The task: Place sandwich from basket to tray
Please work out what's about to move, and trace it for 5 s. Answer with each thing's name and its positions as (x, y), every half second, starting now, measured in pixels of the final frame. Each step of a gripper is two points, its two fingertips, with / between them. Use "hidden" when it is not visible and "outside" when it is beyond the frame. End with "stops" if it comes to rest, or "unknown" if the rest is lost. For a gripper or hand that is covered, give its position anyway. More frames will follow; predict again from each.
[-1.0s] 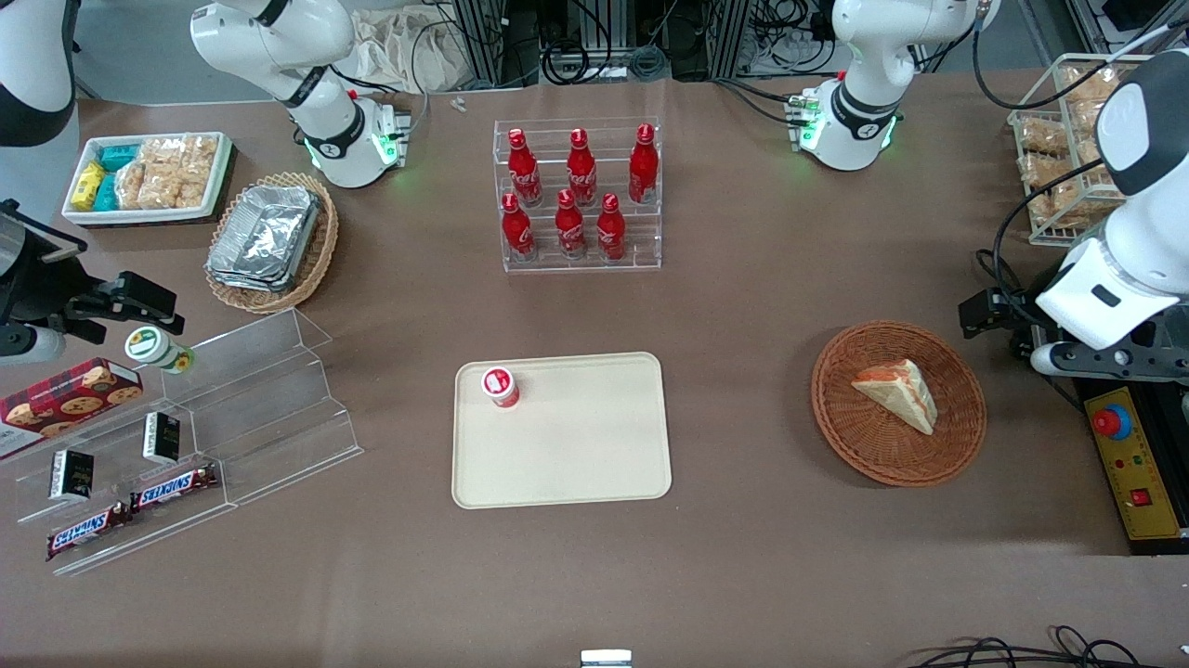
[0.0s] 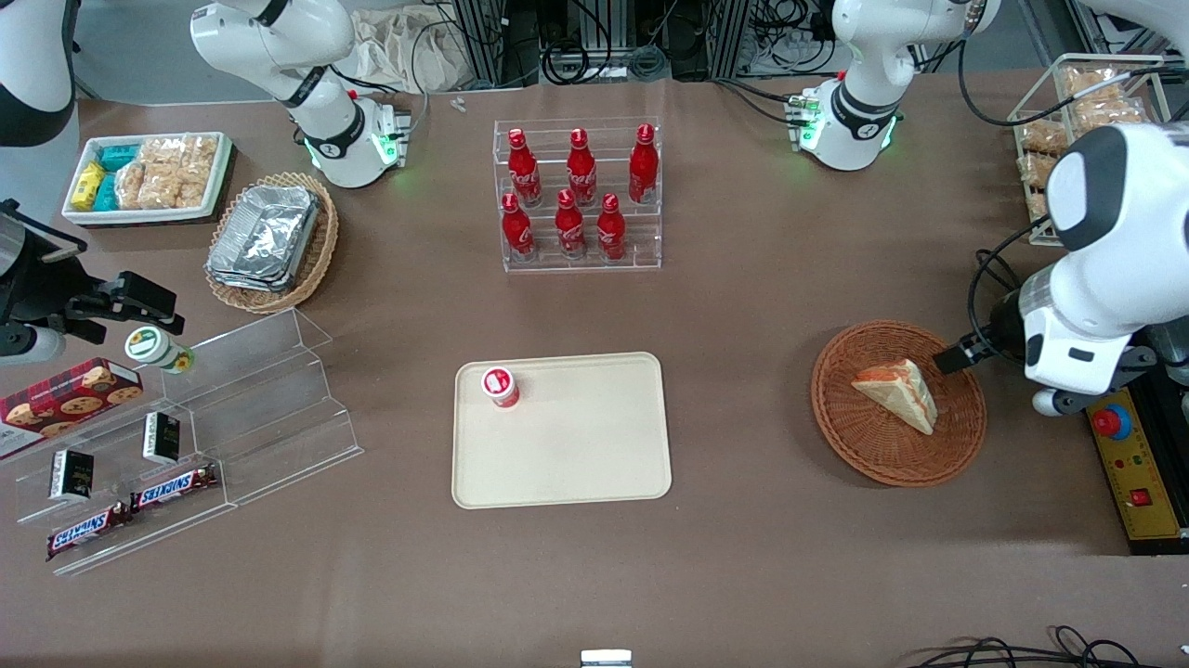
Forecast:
triangular sandwich: (899, 393) (899, 393) (899, 393) (899, 393) (899, 393) (910, 385) (922, 375) (934, 366) hidden hidden hidden
gripper: (941, 366)/(993, 334) (912, 395)/(938, 351) (909, 403)/(930, 359) (903, 403)/(922, 360) (899, 403)/(911, 363) (893, 409)/(897, 390) (930, 401)/(933, 390) (936, 363)/(945, 354) (787, 331)/(800, 327) (663, 357)/(674, 355) (642, 375)/(652, 374)

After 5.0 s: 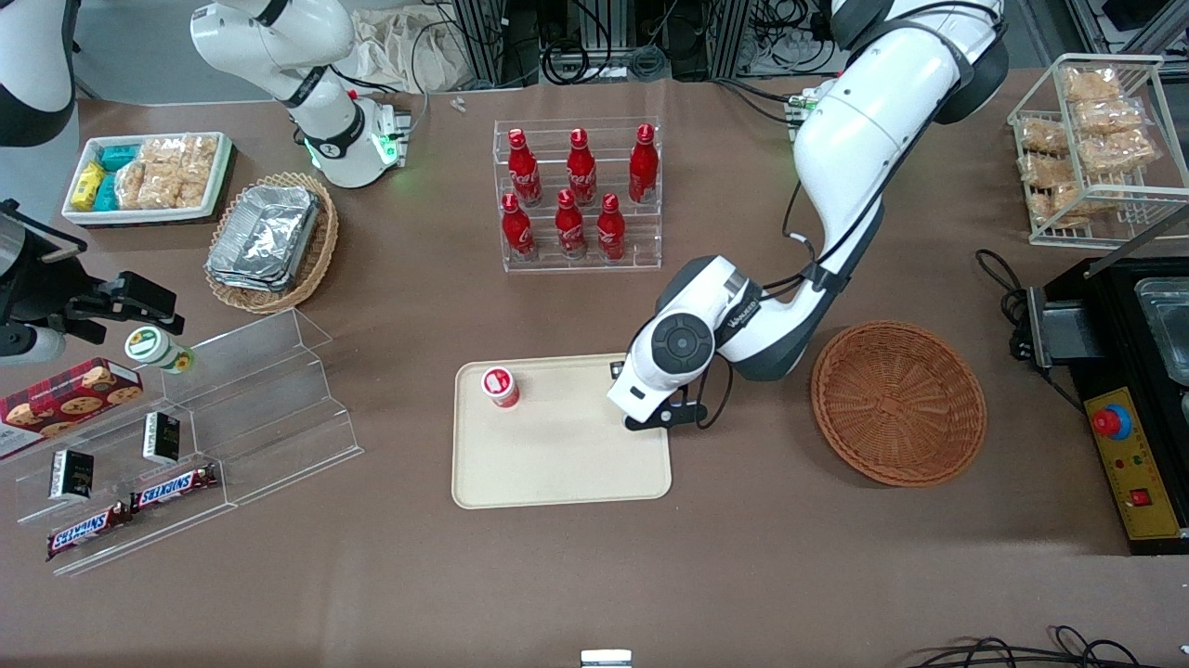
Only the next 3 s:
gripper: (641, 374)/(652, 373) (647, 396)/(657, 395) (643, 407)/(663, 403) (637, 420)/(687, 409) (749, 426)/(805, 406) (855, 404)/(916, 387) (975, 351)/(1043, 349)

